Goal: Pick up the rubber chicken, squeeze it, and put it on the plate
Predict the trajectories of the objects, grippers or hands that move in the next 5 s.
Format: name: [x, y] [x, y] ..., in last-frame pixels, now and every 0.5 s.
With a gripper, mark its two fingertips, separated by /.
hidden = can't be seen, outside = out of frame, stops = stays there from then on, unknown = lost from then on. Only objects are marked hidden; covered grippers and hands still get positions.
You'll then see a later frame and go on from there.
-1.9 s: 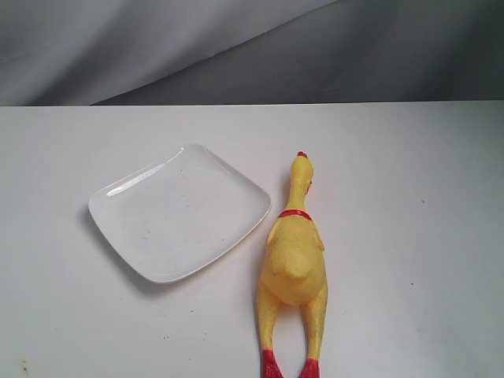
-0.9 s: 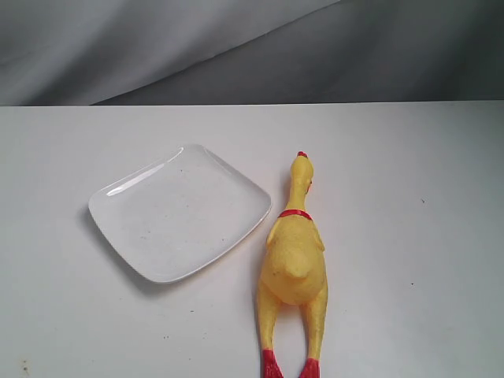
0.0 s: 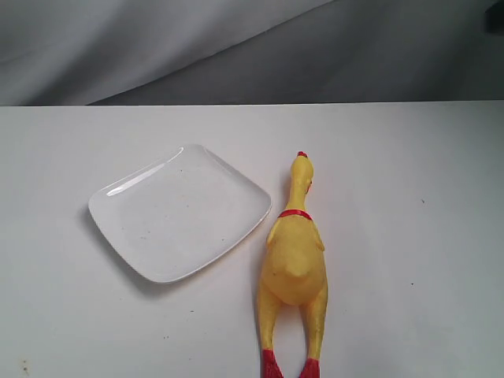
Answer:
yellow rubber chicken: [294, 263] [294, 263] [294, 263] [291, 263] [287, 263] [295, 218] [252, 196] [213, 187] [199, 181] [185, 174] [180, 178]
white square plate: [180, 213] [180, 213] [180, 213] [180, 213] [180, 213] [156, 213] [152, 213] stops
robot's right gripper: [490, 25]/[490, 25] [333, 201]/[352, 188] [321, 325]/[350, 296] [296, 316]/[330, 294] [308, 332]/[330, 317] [344, 268]/[354, 261] [320, 176]/[326, 165] [302, 196]/[307, 184] [291, 188]/[295, 177] [272, 191]/[278, 180] [273, 202]/[279, 191]

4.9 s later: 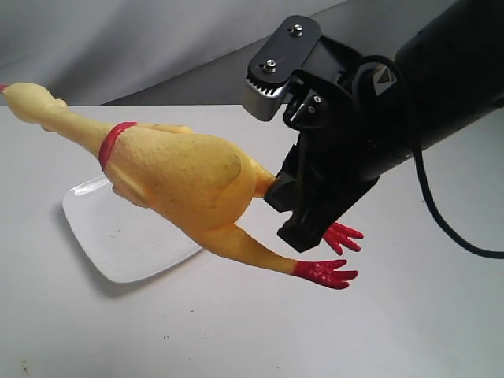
yellow rubber chicken: [177, 180] [193, 174] [207, 169] [207, 169] [206, 169] [203, 169] [203, 169] [203, 169] [203, 171] [202, 173] [203, 166]
robot's left gripper: outside [107, 178]/[125, 137] [77, 148]/[120, 161] [15, 97]/[62, 137] [37, 81]/[87, 98] outside/[16, 183] [42, 145]/[62, 145] [119, 173]/[128, 170] [55, 142]/[57, 140] [33, 165]/[77, 114] [117, 193]/[165, 134]
robot's right gripper: [273, 202]/[279, 191] [275, 202]/[281, 192] [291, 188]/[297, 179] [291, 188]/[297, 179] [288, 189]/[294, 180] [288, 189]/[294, 180] [288, 189]/[294, 181] [288, 189]/[294, 181] [288, 190]/[294, 181] [287, 194]/[293, 185] [288, 202]/[294, 194]

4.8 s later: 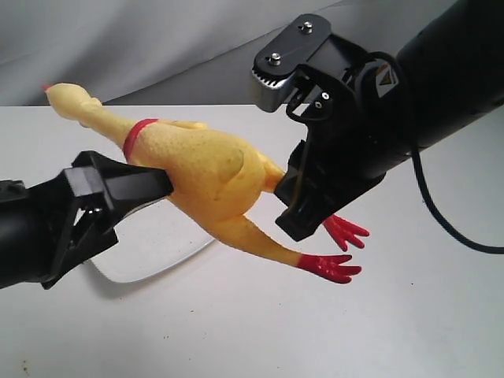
yellow rubber chicken: [199, 172] [210, 159] [207, 165] [202, 169] [201, 168] [209, 175] [216, 174] [218, 171] [213, 175] [204, 172] [206, 154]
robot's left gripper: [98, 216]/[142, 154] [122, 165]/[170, 105] [128, 165]/[176, 106] [116, 153]/[170, 104] [116, 151]/[167, 94] [119, 153]/[169, 97] [145, 168]/[184, 138] [151, 147]/[191, 130] [148, 150]/[205, 122] [177, 153]/[230, 127] [178, 143]/[230, 120]
robot's right gripper: [283, 197]/[289, 188] [286, 202]/[292, 194] [287, 200]/[293, 192] [274, 204]/[280, 196] [273, 204]/[279, 196] [273, 204]/[279, 196] [284, 214]/[288, 206] [286, 212]/[290, 202] [278, 222]/[282, 213] [276, 205]/[280, 197] [285, 165]/[291, 157]

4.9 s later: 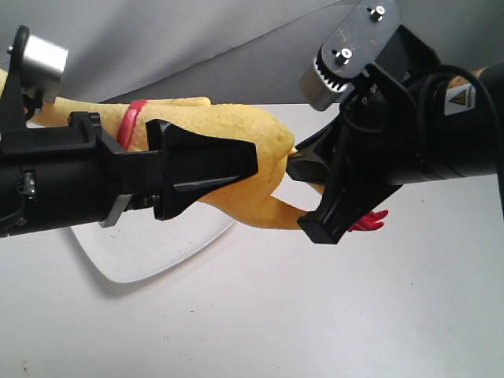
yellow rubber chicken: [205, 154] [210, 155] [210, 159] [210, 162] [209, 165] [213, 161] [214, 161] [210, 166] [218, 163] [218, 162] [211, 164]
robot's left gripper: [178, 144]/[230, 120] [181, 147]/[234, 128] [186, 143]/[219, 136] [187, 144]/[222, 137] [185, 146]/[227, 132] [186, 145]/[233, 131] [192, 143]/[221, 133] [183, 147]/[235, 128] [196, 145]/[231, 144] [195, 144]/[222, 140] [185, 145]/[233, 138]
robot's right gripper: [285, 169]/[291, 161] [298, 162]/[304, 156] [300, 167]/[306, 161] [299, 184]/[305, 177] [301, 198]/[306, 191] stops

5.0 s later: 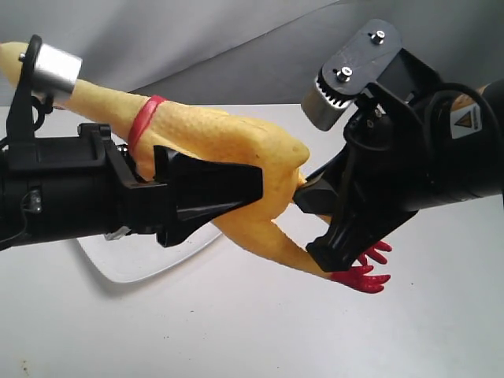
yellow rubber chicken: [211, 164] [203, 132] [186, 130] [174, 191] [178, 200] [181, 205] stops
robot's left gripper: [185, 145]/[233, 138] [185, 260]/[229, 298] [18, 314]/outside outside outside outside outside outside outside stops
robot's right gripper: [302, 200]/[307, 194] [300, 150]/[306, 144] [252, 152]/[258, 148] [227, 206]/[231, 203] [229, 219]/[233, 216] [213, 179]/[236, 159] [347, 70]/[347, 70] outside outside outside outside

